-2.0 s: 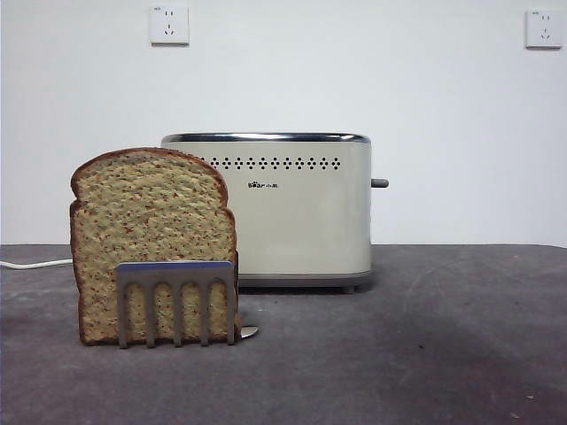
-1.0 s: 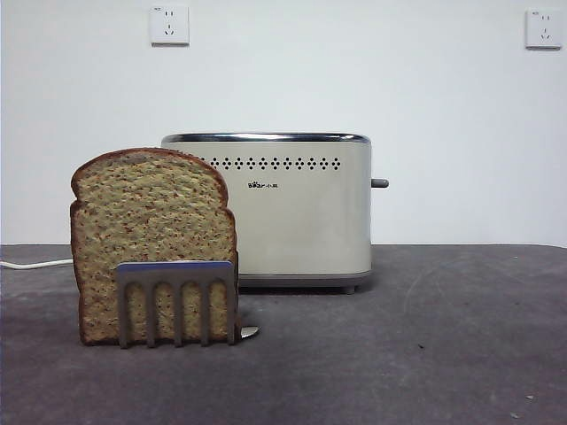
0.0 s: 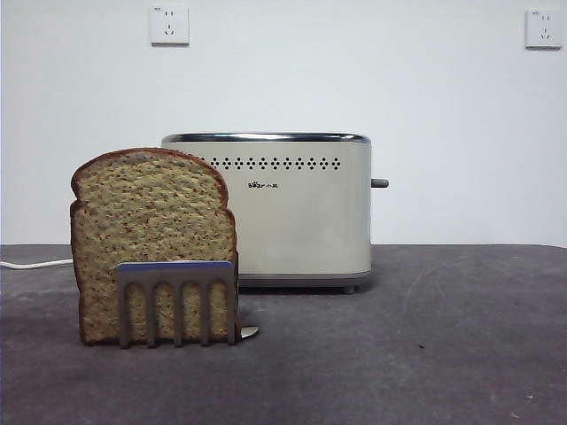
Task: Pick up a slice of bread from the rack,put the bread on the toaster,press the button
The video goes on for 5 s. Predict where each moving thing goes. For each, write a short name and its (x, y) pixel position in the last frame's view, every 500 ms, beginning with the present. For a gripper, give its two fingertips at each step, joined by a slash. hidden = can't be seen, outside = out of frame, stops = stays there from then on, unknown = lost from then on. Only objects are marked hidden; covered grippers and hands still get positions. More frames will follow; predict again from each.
slice of brown bread: (154, 247) (154, 247) (154, 247) (154, 247) (152, 248) (160, 205) (213, 45) (240, 23) (251, 64) (262, 98) (273, 137)
left gripper: outside outside (145, 81)/(142, 73) (145, 157)/(160, 150) (148, 174)/(156, 170) (155, 128)/(159, 125) outside outside (245, 31)/(249, 29) (258, 56)/(262, 54) (257, 102)/(260, 98)

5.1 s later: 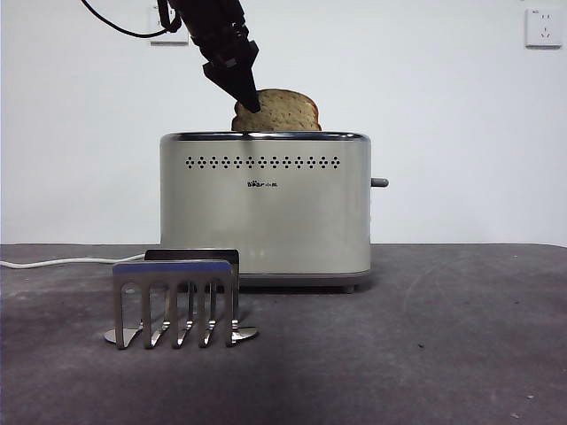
slice of brown bread: (276, 145) (273, 145) (273, 145) (273, 146) (272, 167) (272, 183) (271, 182) (270, 179) (267, 147) stops
gray toaster lever: (380, 183) (380, 183) (380, 183) (380, 184) (380, 205) (380, 222) (380, 219) (380, 212) (380, 183) stops
left gripper: (255, 112)/(259, 108) (263, 89)/(268, 87) outside outside outside outside outside outside outside outside outside
right gripper: outside (444, 76)/(442, 72) (393, 127)/(393, 123) (381, 167)/(380, 164) (376, 198)/(375, 194) (372, 215)/(372, 211) (374, 212)/(374, 209) (379, 205)/(378, 201) outside outside outside

